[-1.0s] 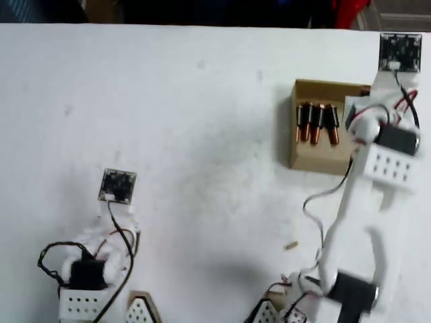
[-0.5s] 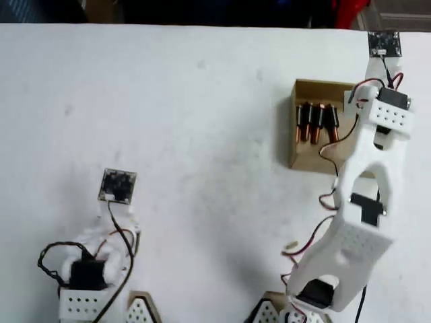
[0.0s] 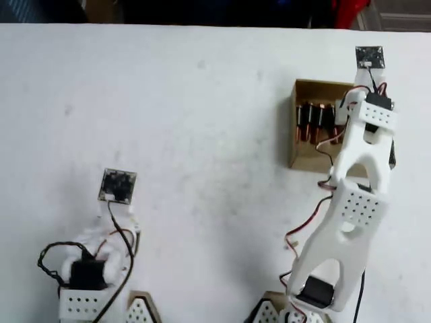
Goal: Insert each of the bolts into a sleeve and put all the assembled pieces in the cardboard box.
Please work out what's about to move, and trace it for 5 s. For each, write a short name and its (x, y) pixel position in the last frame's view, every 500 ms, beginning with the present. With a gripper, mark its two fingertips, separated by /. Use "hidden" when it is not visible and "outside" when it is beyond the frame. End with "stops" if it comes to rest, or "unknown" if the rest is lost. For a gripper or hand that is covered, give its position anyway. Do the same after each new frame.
right gripper: (343, 124)/(354, 123) (342, 124)/(354, 122) (344, 121)/(356, 119) (345, 107)/(358, 104) (331, 69)/(344, 69) (345, 87)/(359, 87) (345, 155)/(356, 155) (339, 207)/(349, 207) (337, 225)/(346, 225) (328, 232)/(338, 231) (308, 209)/(316, 208)

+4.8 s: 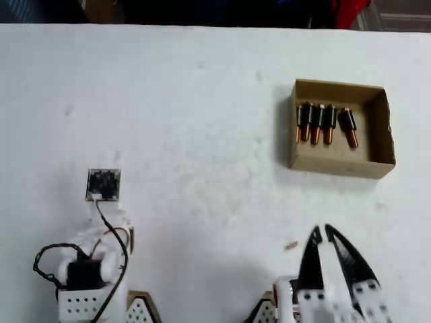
right gripper: (318, 225)/(327, 224) (294, 184)/(301, 184) (286, 193)/(293, 192) (279, 205)/(288, 203) (279, 211)/(287, 209) (284, 211)/(292, 211) (284, 216)/(292, 216) (284, 219)/(292, 220) stops

